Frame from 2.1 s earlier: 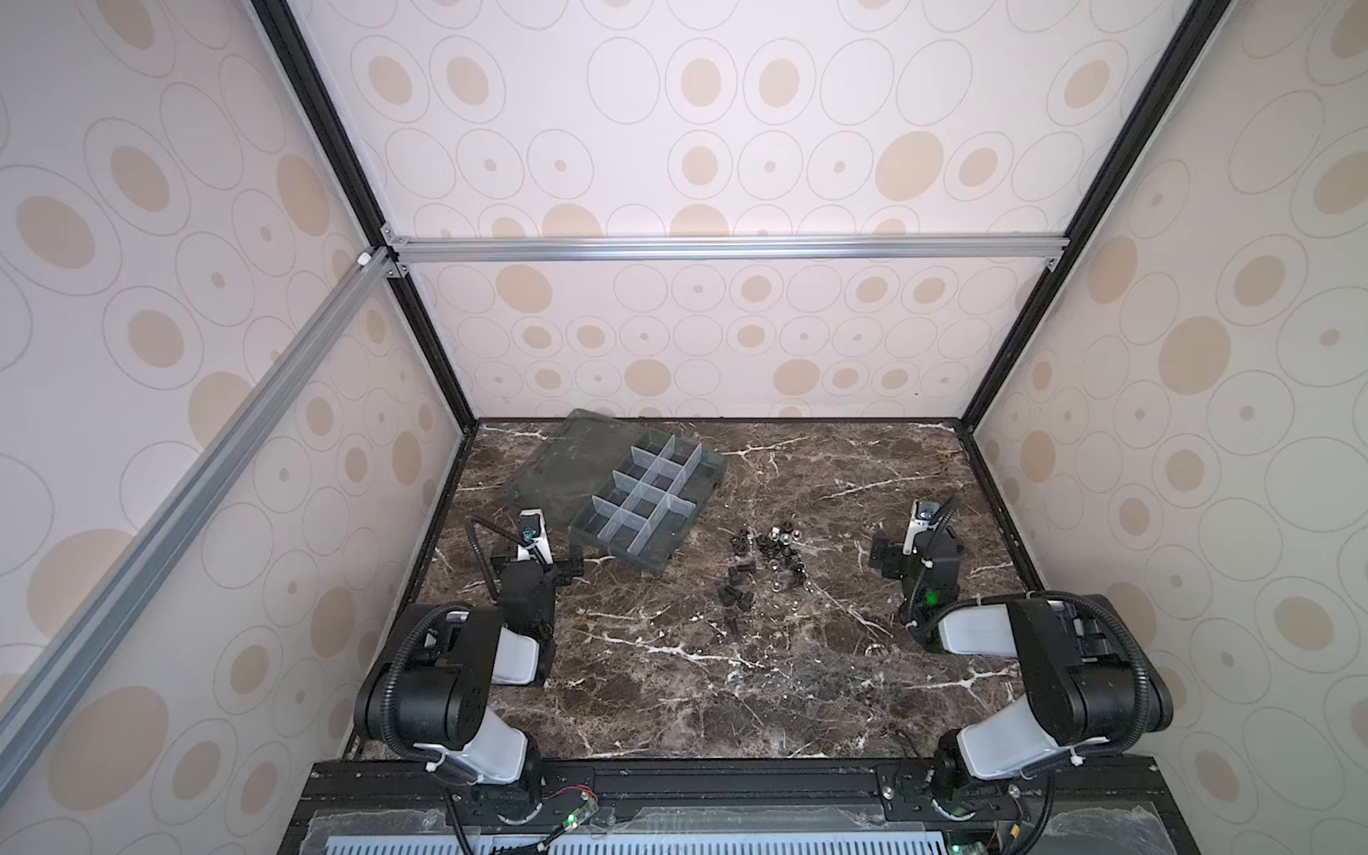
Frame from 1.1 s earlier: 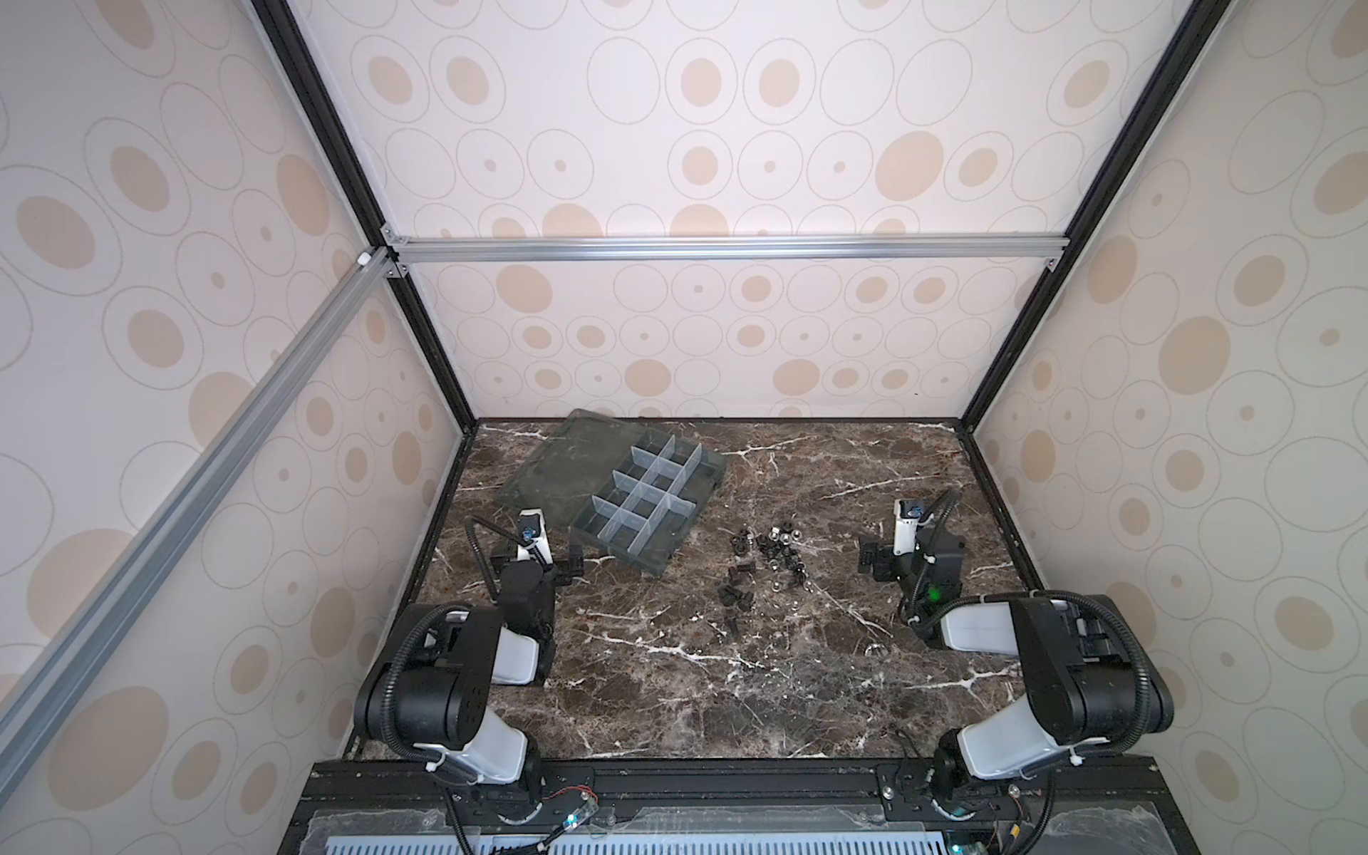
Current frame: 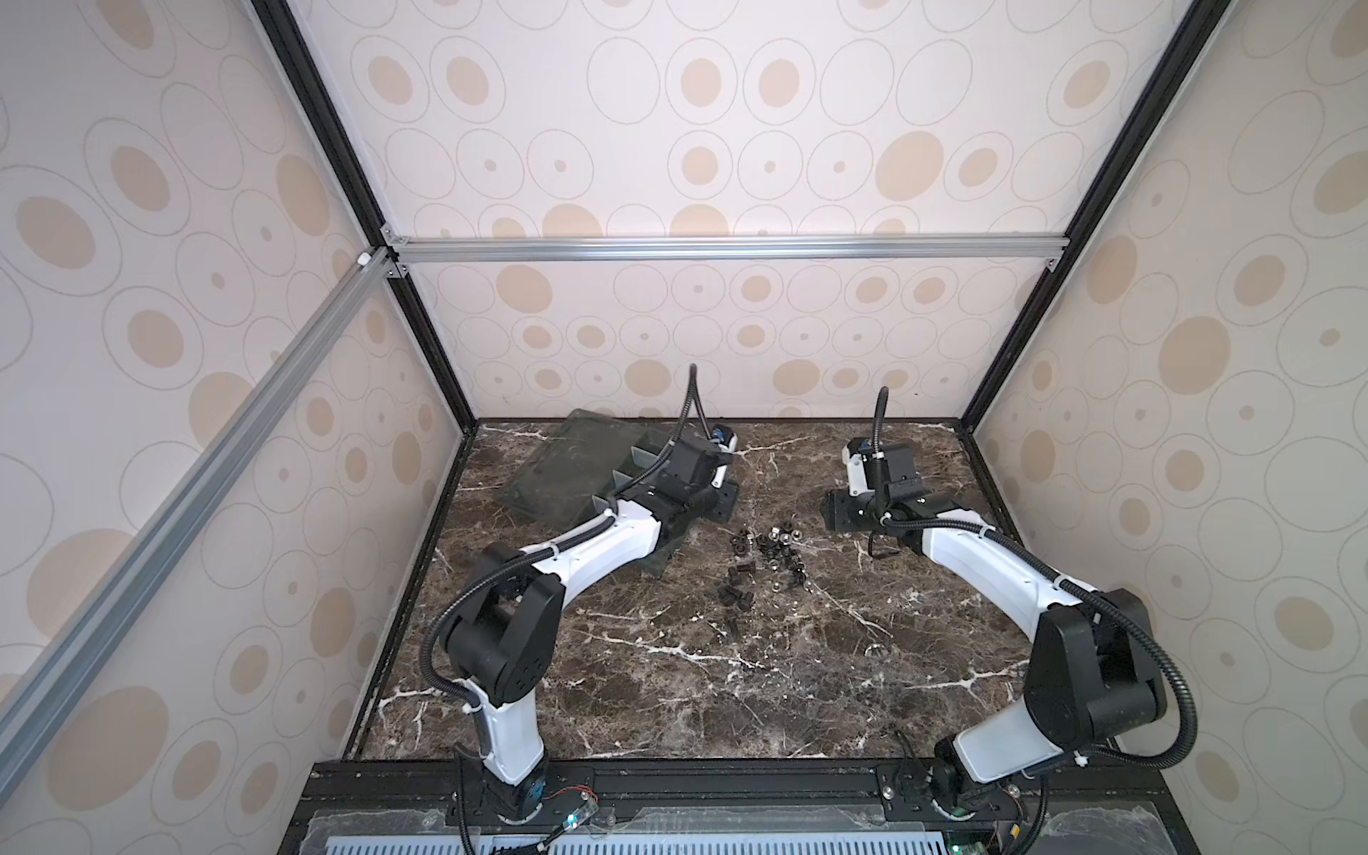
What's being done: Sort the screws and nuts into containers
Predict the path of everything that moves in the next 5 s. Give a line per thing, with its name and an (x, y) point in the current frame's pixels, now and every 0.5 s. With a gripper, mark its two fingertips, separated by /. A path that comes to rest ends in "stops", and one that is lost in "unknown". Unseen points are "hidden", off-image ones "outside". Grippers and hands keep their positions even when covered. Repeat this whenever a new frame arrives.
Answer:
left gripper: (718, 513)/(733, 509) (736, 553)/(749, 554) (738, 560)/(751, 564) (742, 555)/(753, 560) (744, 532)/(755, 537) (678, 519)/(688, 522) (666, 540)/(677, 542) (675, 541)/(687, 543) (695, 538)/(705, 540) (710, 524)/(721, 526) (706, 505)/(718, 507)
right gripper: (827, 513)/(829, 500) (818, 570)/(818, 555) (825, 593)/(823, 578) (825, 586)/(820, 571) (823, 579)/(819, 564) (817, 571)/(812, 556) (807, 569)/(803, 554) (806, 568)/(802, 553) (807, 566)/(803, 551) stops

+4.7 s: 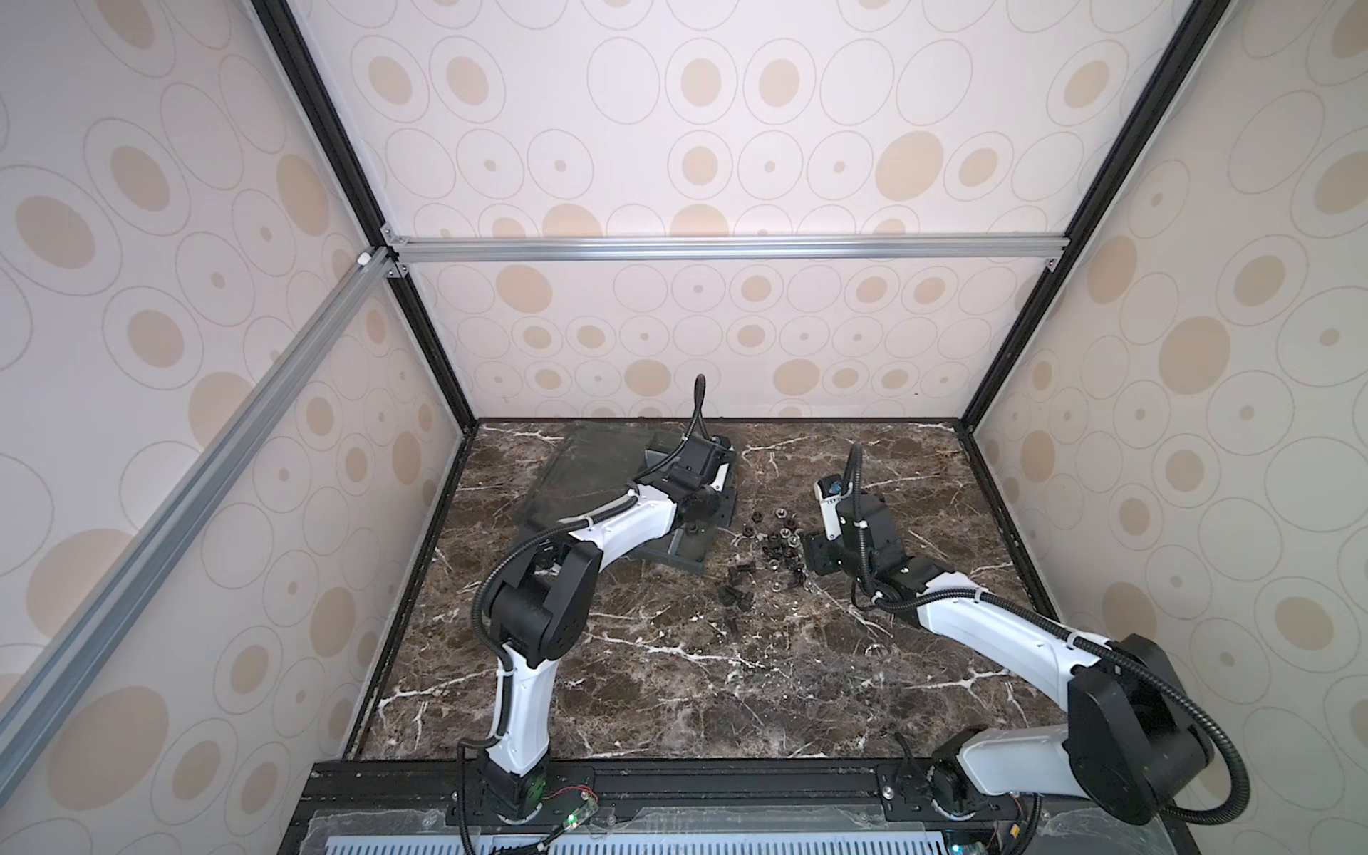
black nut: (757, 517) (757, 517) (757, 517) hidden hidden hidden hidden hidden (697, 554) stops
left gripper: (716, 519)/(727, 522) (699, 496)/(712, 498) (746, 507)/(759, 509) (751, 514)/(766, 516) (756, 520)/(769, 522) (758, 522)/(768, 524) (755, 512)/(764, 514) (708, 502)/(716, 504) (692, 530)/(705, 532) (733, 511)/(746, 513) (743, 527)/(755, 529)

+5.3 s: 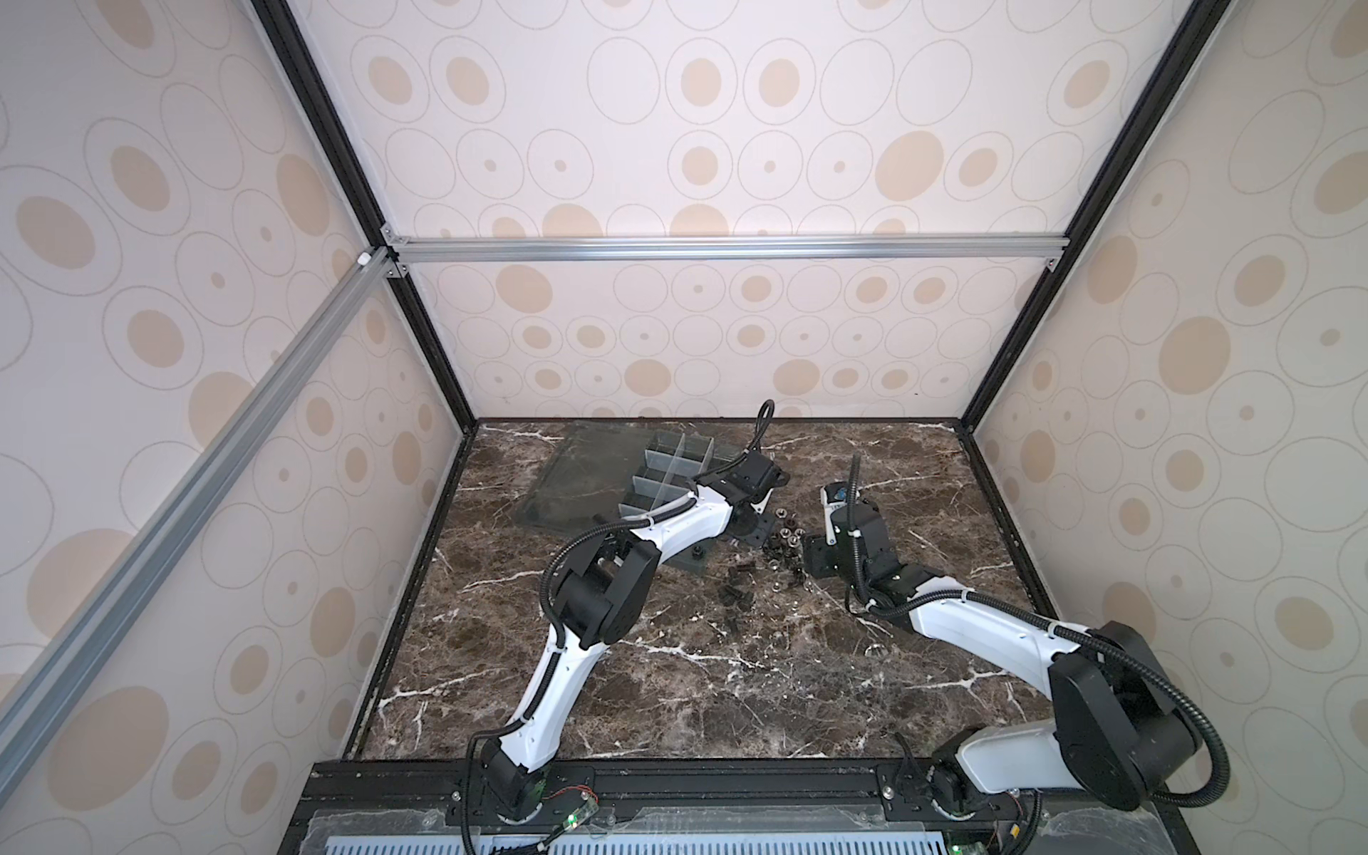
black nut: hidden (748, 532) (748, 532) hidden hidden (757, 532) (757, 532) (757, 532) hidden hidden (690, 545)
left gripper: (748, 537)/(761, 539) (746, 531)/(759, 533) (748, 532)/(761, 534) (744, 543)/(757, 545) (744, 543)/(757, 545) (754, 522)/(767, 524) (752, 532)/(765, 534) (752, 532)/(761, 534) (751, 524)/(759, 526) (697, 526)/(705, 528) (692, 530)/(705, 532)
right gripper: (808, 566)/(806, 551) (808, 566)/(806, 551) (808, 566)/(806, 551) (810, 569)/(808, 554) (812, 566)/(810, 551) (814, 566)/(812, 551) (814, 566)/(812, 551) (814, 566)/(812, 551) (805, 559)/(803, 544) (789, 543)/(786, 529) (767, 543)/(780, 541)

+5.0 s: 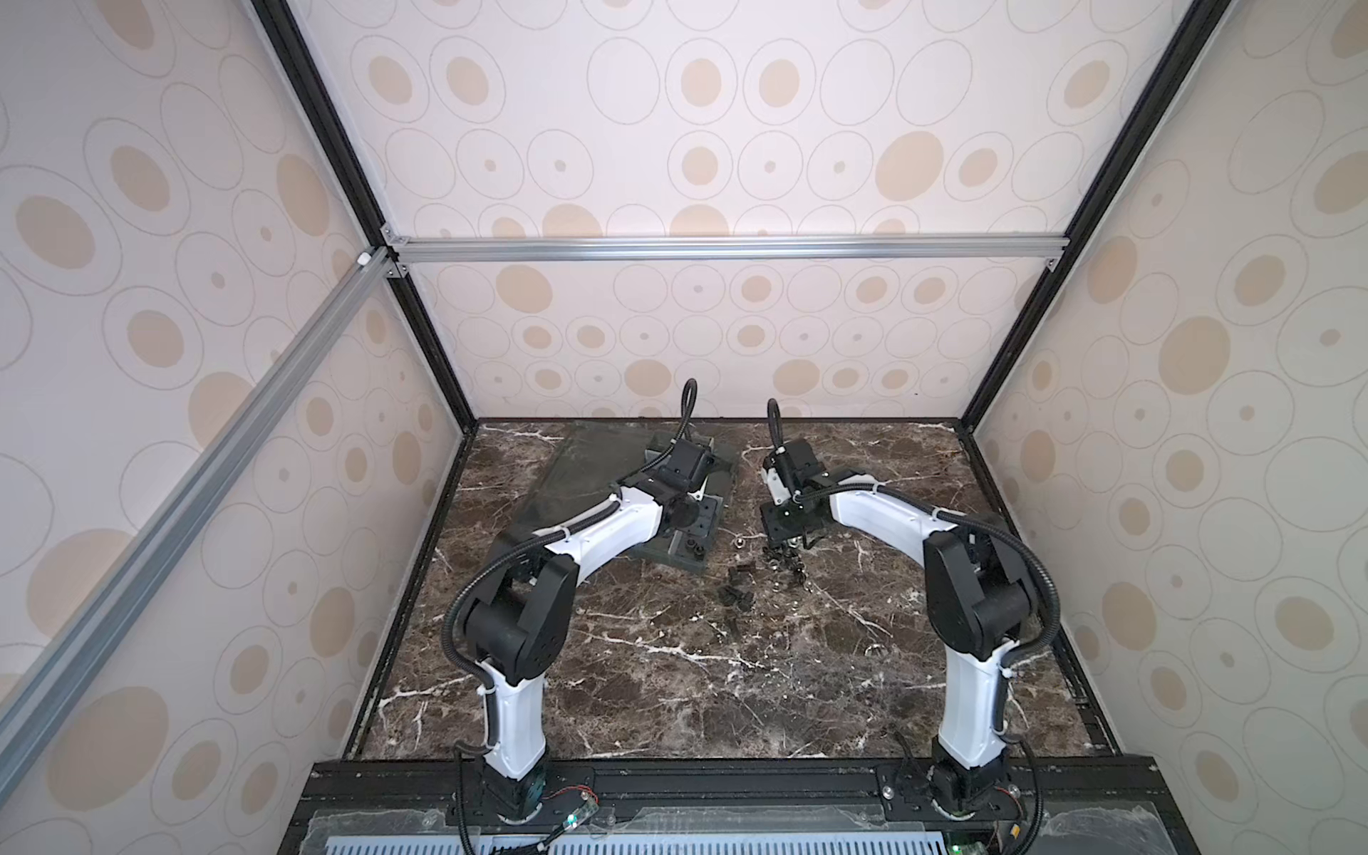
black nut: (769, 541) (769, 540) (762, 534) (756, 527) (740, 523) (693, 534) (699, 537) hidden hidden hidden hidden
left gripper: (692, 530)/(705, 532) (691, 527)/(704, 530) (684, 524)/(696, 526) (676, 520)/(689, 522) (666, 519)/(679, 521) (652, 526)/(665, 528) (671, 528)/(683, 530) (708, 530)/(721, 533) stops
right gripper: (767, 543)/(780, 541) (764, 540)/(775, 538) (758, 534)/(768, 532) (752, 529)/(761, 526) (736, 525)/(745, 523) (688, 534)/(698, 532) (727, 527)/(740, 524) (789, 512)/(802, 512) (779, 525)/(791, 525) (778, 524)/(788, 523) (772, 521)/(781, 519)

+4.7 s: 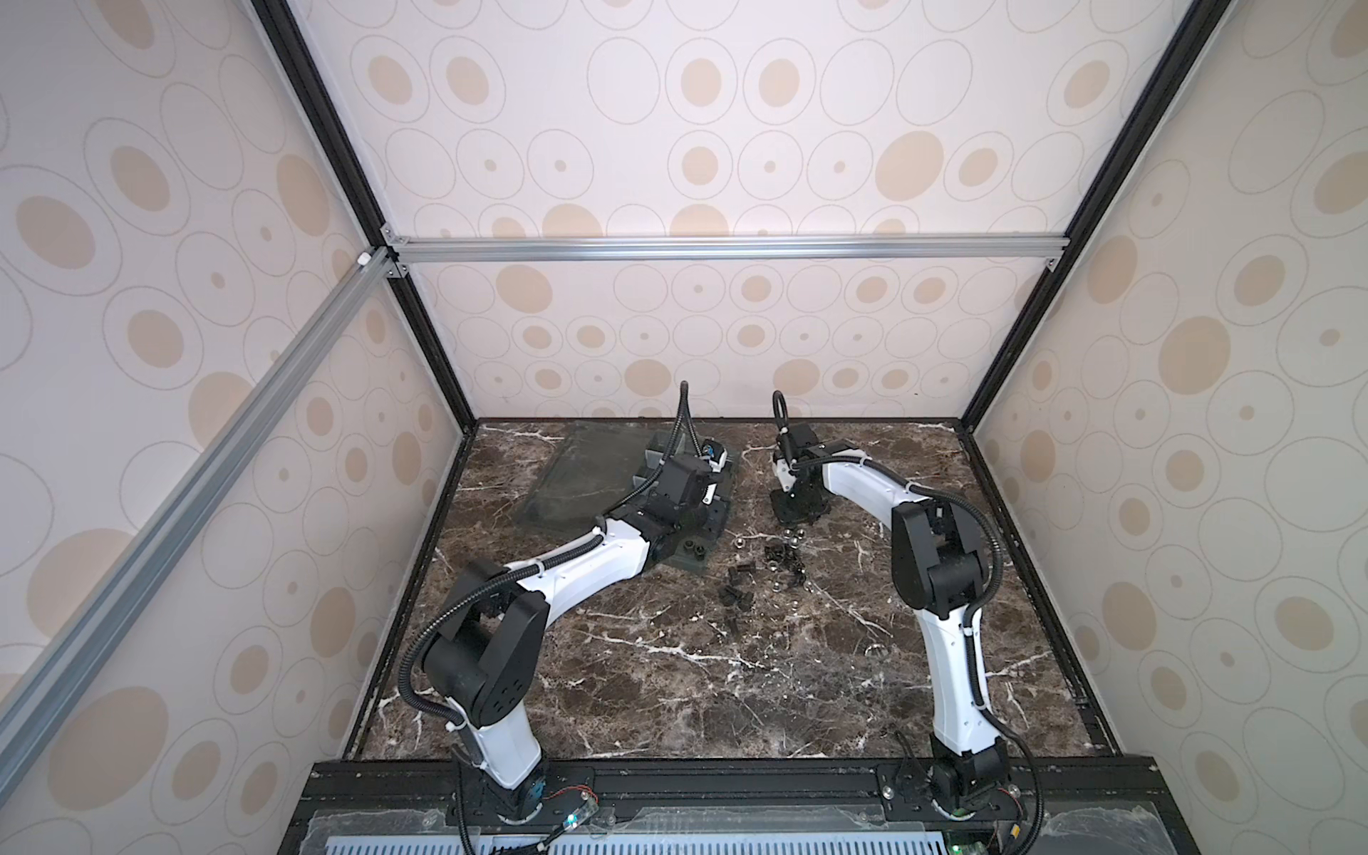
left gripper: (710, 530)/(722, 532) (703, 528)/(716, 530) (671, 539)/(684, 541) (649, 549)/(662, 551) (669, 558)/(682, 562) (683, 566)/(696, 570) (692, 569)/(705, 574) (692, 566)/(705, 571) (692, 566)/(705, 571) (684, 561)/(697, 566) (673, 555)/(686, 559)
right gripper: (778, 524)/(787, 522) (767, 519)/(776, 517) (725, 530)/(734, 527) (697, 539)/(708, 535) (729, 541)/(740, 537) (760, 557)/(772, 556) (777, 564)/(789, 564) (769, 555)/(782, 555) (768, 555)/(778, 555) (760, 542)/(769, 542) (752, 529)/(761, 527)

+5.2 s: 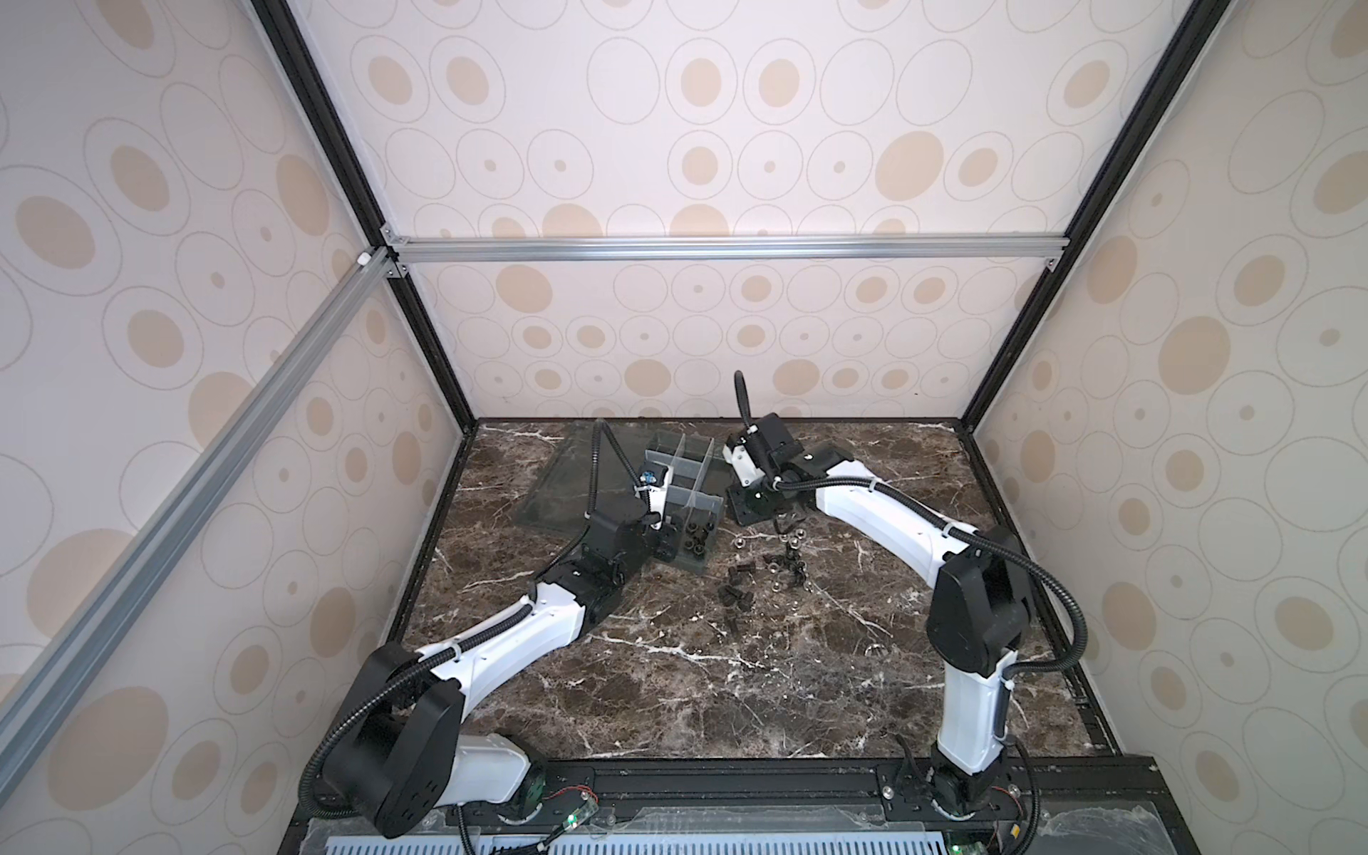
left gripper: (660, 551)/(673, 556) (659, 555)/(672, 559) (686, 549)/(699, 554) (712, 554)/(725, 556) (703, 558)/(716, 560) stops
right gripper: (735, 524)/(744, 522) (708, 533)/(718, 532) (761, 528)/(772, 528) (793, 568)/(804, 568) (789, 566)/(799, 566) (787, 568)/(798, 568) (781, 569)/(792, 569) (785, 565)/(796, 565) (787, 565)/(797, 565) (788, 566)/(797, 566) (787, 552)/(795, 552)

